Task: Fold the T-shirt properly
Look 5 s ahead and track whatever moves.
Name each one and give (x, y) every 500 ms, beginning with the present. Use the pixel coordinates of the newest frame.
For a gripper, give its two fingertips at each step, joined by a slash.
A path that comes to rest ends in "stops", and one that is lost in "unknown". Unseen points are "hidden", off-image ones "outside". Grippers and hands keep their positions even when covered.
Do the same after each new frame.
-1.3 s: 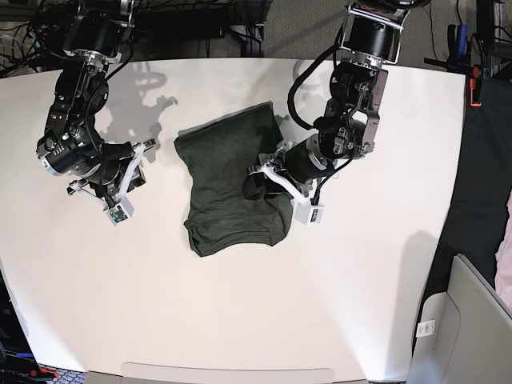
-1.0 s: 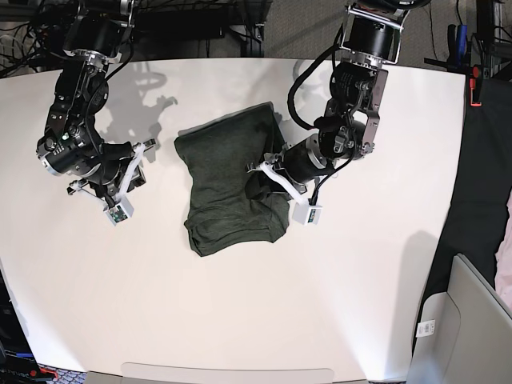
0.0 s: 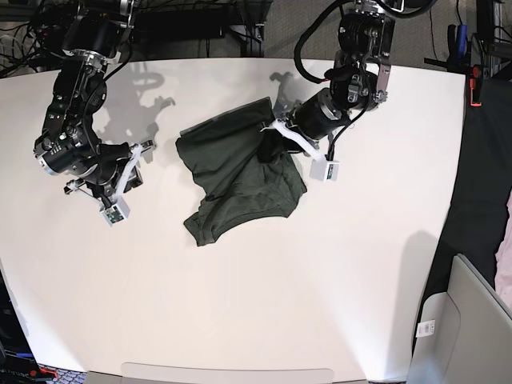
dark green T-shirt: (240, 172) (242, 172) (243, 173) (242, 174) (240, 174) (239, 174) (238, 175) (238, 178) (200, 191) (179, 196) (176, 197)
robot's left gripper: (261, 158)/(260, 158) (292, 161)/(280, 165) (293, 141)/(281, 144) (254, 119)/(241, 120) (271, 124)/(259, 125) (277, 126)/(264, 126) (344, 165)/(333, 169) (376, 174)/(366, 180) (376, 172)/(366, 178) (376, 169)/(366, 175) (407, 147)/(397, 153)
robot's right gripper: (138, 175)/(130, 179) (167, 176)/(152, 187) (199, 187)/(185, 198) (215, 157)/(202, 169) (184, 168)/(171, 180) (185, 185)/(171, 197) (242, 159)/(231, 175) (258, 161)/(248, 173) (227, 179)/(217, 191) (195, 191)/(183, 202) (192, 149)/(178, 162)

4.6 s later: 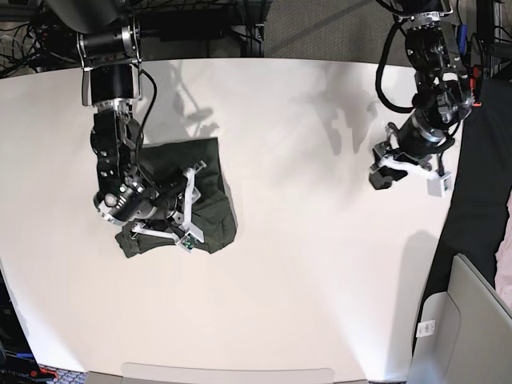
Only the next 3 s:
robot's left gripper: (383, 176)/(373, 182) (416, 136)/(406, 143) (425, 82)/(417, 87) (426, 20)/(425, 20) (366, 10)/(365, 10) outside outside
robot's right gripper: (196, 194)/(184, 206) (178, 129)/(164, 141) (71, 92)/(64, 95) outside outside outside (188, 7)/(183, 7)

